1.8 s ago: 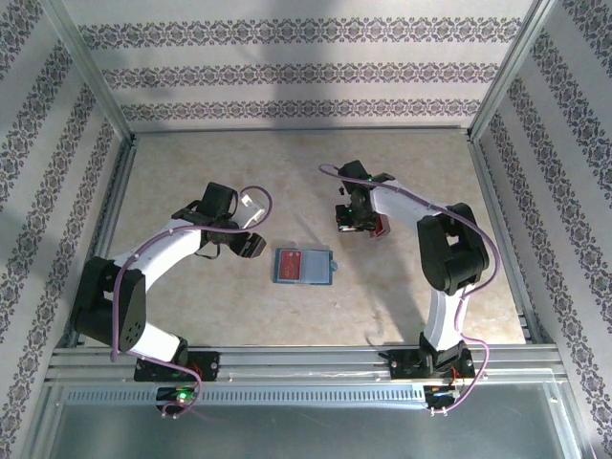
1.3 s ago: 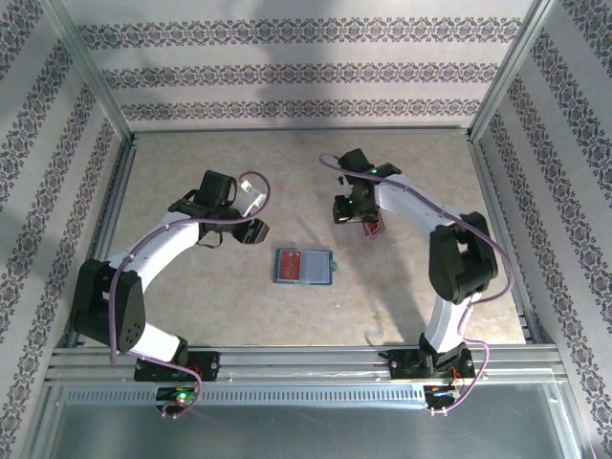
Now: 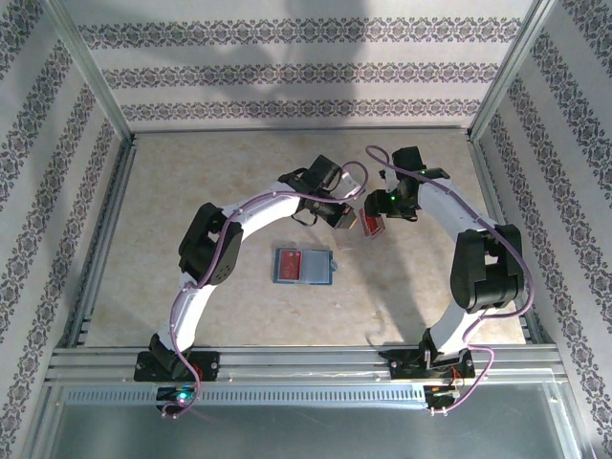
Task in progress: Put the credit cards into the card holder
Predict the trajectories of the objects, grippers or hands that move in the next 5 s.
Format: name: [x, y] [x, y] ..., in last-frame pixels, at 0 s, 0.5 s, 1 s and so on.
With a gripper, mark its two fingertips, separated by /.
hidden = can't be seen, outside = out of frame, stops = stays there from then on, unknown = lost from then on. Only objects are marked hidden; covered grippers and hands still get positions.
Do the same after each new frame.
robot's left gripper: [353, 223]/[353, 223] [350, 231]/[350, 231] [350, 231]/[350, 231] [349, 231]/[350, 231] [349, 231]/[350, 231] [349, 231]/[349, 231] [349, 231]/[349, 231] [349, 231]/[349, 231] [349, 231]/[349, 231] [346, 220]/[351, 223] [312, 203]/[323, 214]
robot's right gripper: [370, 212]/[389, 213] [371, 214]/[389, 215] [374, 215]/[392, 216] [376, 215]/[391, 216] [378, 216]/[388, 216] [379, 216]/[381, 216] [379, 216]/[379, 216] [377, 216]/[377, 216] [376, 215]/[376, 215] [380, 207]/[381, 208] [371, 211]/[371, 211]

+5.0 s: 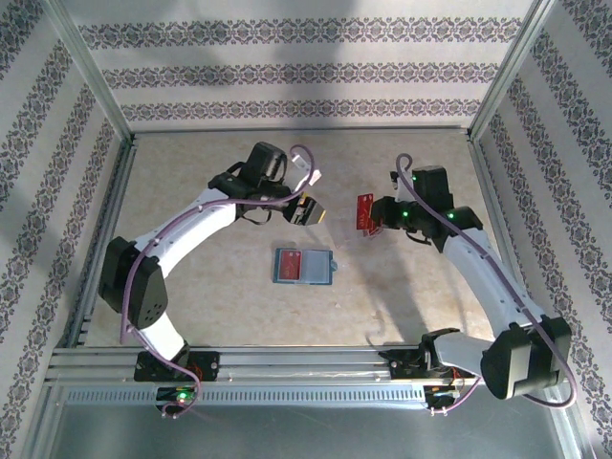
red VIP credit card: [365, 211] [354, 215] [331, 214] [318, 213] [318, 213] [318, 213] [337, 217] [350, 227] [351, 238] [351, 249] [343, 250]
robot's left gripper: [313, 203]/[324, 214] [294, 200]/[304, 207] [303, 203]/[306, 210] [307, 206]/[309, 210] [313, 210]/[313, 210] [314, 211]/[314, 211] [311, 209]/[314, 213] [308, 252]/[318, 263] [307, 269]/[317, 282] [308, 269]/[314, 277] [308, 272]/[312, 277]
robot's right gripper: [371, 211]/[372, 211] [361, 216]/[361, 216] [339, 213]/[339, 213] [327, 216]/[327, 216] [325, 213]/[327, 214] [321, 216]/[324, 217] [337, 218]/[337, 218] [363, 233]/[363, 233] [362, 243]/[362, 243] [353, 251]/[354, 251] [345, 255]/[345, 255]

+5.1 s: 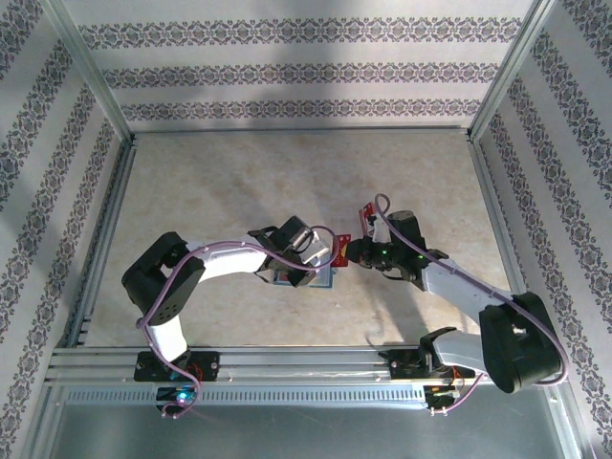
red VIP credit card: [340, 251] [332, 251] [323, 254] [313, 257] [308, 257] [305, 255] [313, 267] stops
robot's left gripper: [307, 272]/[311, 277] [307, 273]/[311, 278] [307, 271]/[313, 278] [303, 239]/[314, 251] [270, 237]/[280, 246] [278, 257]/[278, 257] [280, 267]/[280, 267] [281, 265]/[281, 265] stops
robot's right gripper: [343, 252]/[343, 253] [334, 252]/[334, 252] [328, 260]/[328, 260] [321, 261]/[321, 261] [303, 258]/[303, 258] [308, 256]/[308, 256] [316, 269]/[316, 269] stops

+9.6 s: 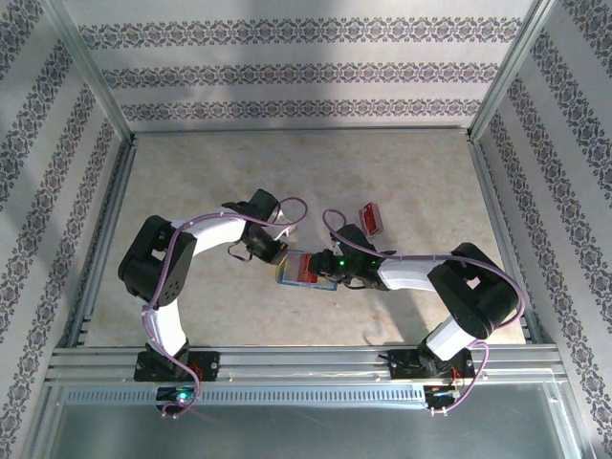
robot's left gripper: [281, 261]/[281, 261] [280, 262]/[280, 262] [280, 262]/[280, 262] [280, 263]/[281, 263] [281, 263]/[281, 263] [281, 263]/[281, 263] [281, 263]/[281, 263] [286, 250]/[293, 256] [315, 264]/[324, 274] [319, 273]/[327, 284] [319, 275]/[323, 280]
robot's right gripper: [310, 268]/[317, 271] [309, 267]/[316, 271] [313, 270]/[322, 273] [305, 270]/[312, 272] [309, 272]/[317, 275] [305, 273]/[309, 275] [302, 272]/[309, 274] [328, 267]/[336, 269] [347, 271]/[354, 274] stops

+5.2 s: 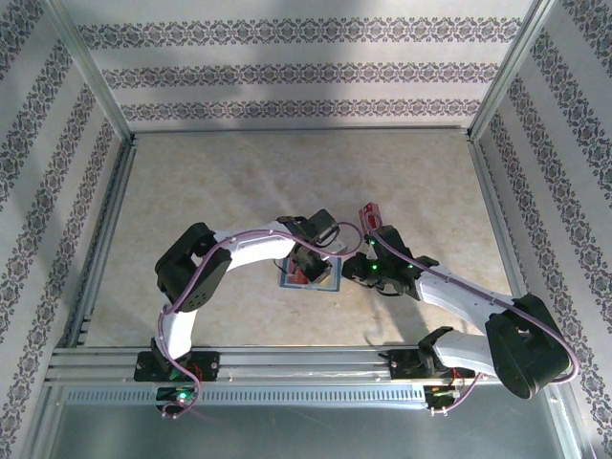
red VIP credit card: [298, 270] [298, 270] [296, 272] [294, 273] [293, 273] [293, 273] [291, 273] [285, 270] stops
blue card holder: [310, 272] [310, 272] [308, 273] [306, 274] [305, 274] [305, 274] [304, 274] [298, 273] stops
robot's left gripper: [319, 275]/[322, 278] [321, 277]/[321, 277] [317, 278]/[317, 278] [315, 277]/[315, 278] [314, 277]/[314, 277] [313, 277]/[313, 277] [310, 268]/[316, 272] [291, 237]/[298, 242] [271, 223]/[279, 229] [264, 225]/[270, 229] [264, 228]/[268, 231]
robot's right gripper: [343, 272]/[347, 274] [336, 274]/[339, 275] [336, 270]/[336, 270] [330, 271]/[330, 271] [325, 271]/[326, 271] [325, 272]/[325, 272] [321, 274]/[321, 275] [311, 273]/[311, 273] [300, 270]/[300, 270] [282, 268]/[283, 268] [289, 261]/[293, 262]

